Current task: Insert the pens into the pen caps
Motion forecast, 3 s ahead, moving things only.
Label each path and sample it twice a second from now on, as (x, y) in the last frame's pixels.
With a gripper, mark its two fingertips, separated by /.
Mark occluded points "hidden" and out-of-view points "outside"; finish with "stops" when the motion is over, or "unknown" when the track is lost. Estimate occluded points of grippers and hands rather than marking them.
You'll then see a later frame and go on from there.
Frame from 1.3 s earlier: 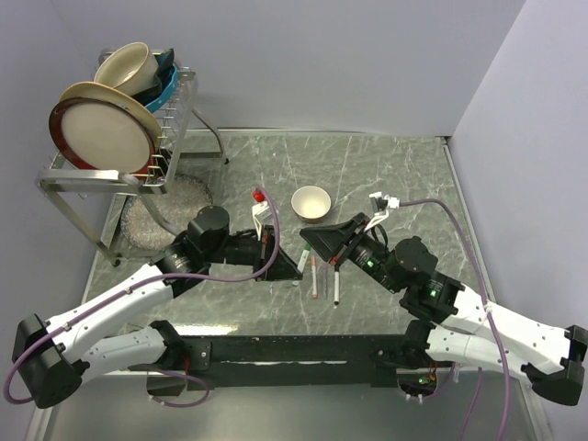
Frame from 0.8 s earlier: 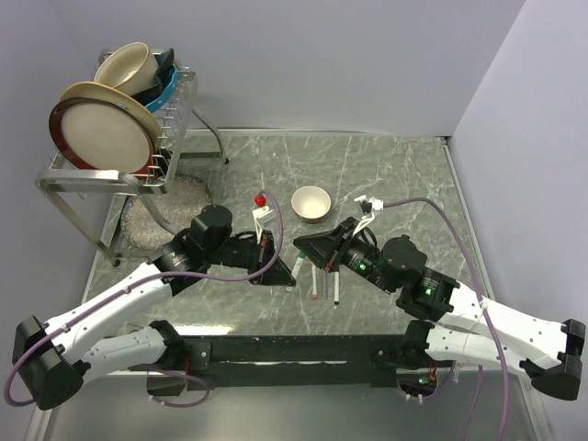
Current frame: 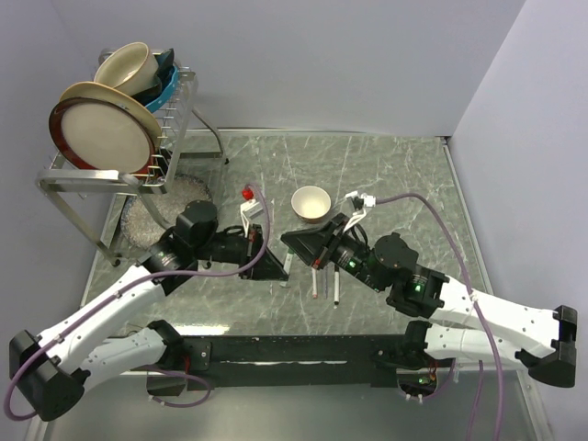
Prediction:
white pen with green cap: (288, 266) (277, 209) (278, 228) (291, 268) (292, 275) stops
robot's left gripper: (287, 271)/(288, 271) (277, 219)/(277, 219) (281, 247)/(281, 246) (290, 280)/(290, 279) (288, 280)/(296, 278) (276, 222)/(299, 227) (260, 220)/(280, 231)
robot's right gripper: (279, 241)/(281, 240) (279, 255)/(297, 249) (312, 246)/(338, 244) (315, 248)/(343, 248) (321, 248)/(348, 248) (331, 246)/(356, 247) (330, 243)/(354, 245)

